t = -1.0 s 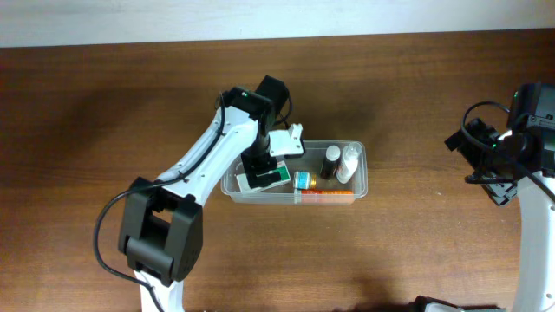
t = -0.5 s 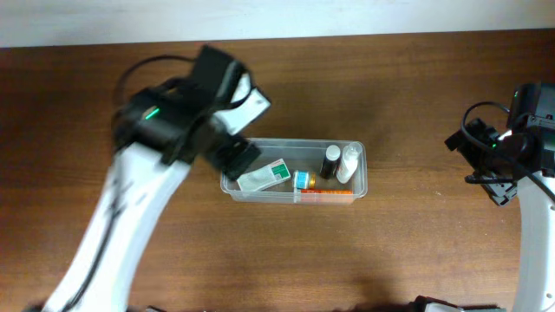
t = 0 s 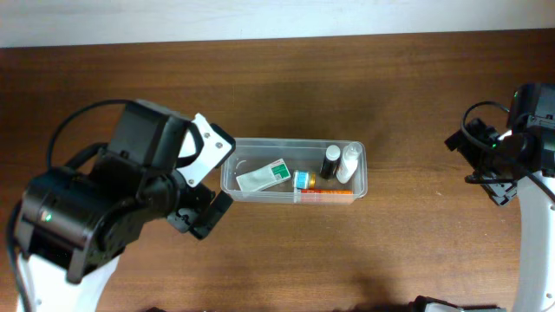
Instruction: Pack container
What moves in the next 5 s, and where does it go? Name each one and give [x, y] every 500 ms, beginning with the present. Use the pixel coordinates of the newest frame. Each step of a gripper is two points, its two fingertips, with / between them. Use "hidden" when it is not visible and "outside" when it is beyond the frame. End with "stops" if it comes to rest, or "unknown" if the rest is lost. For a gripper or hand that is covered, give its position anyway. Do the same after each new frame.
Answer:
robot's left gripper: [178, 164]/[223, 201] [164, 132]/[218, 166] [142, 163]/[194, 182] [165, 201]/[209, 217] [170, 201]/[213, 216] stops
robot's right gripper: [453, 145]/[485, 183] [453, 145]/[485, 183] [453, 145]/[485, 183] [453, 145]/[485, 183] [453, 145]/[485, 183] [453, 145]/[485, 183] [453, 145]/[485, 183] [431, 161]/[475, 191] [420, 194]/[464, 212] [405, 213]/[447, 224] [400, 218]/[441, 229]

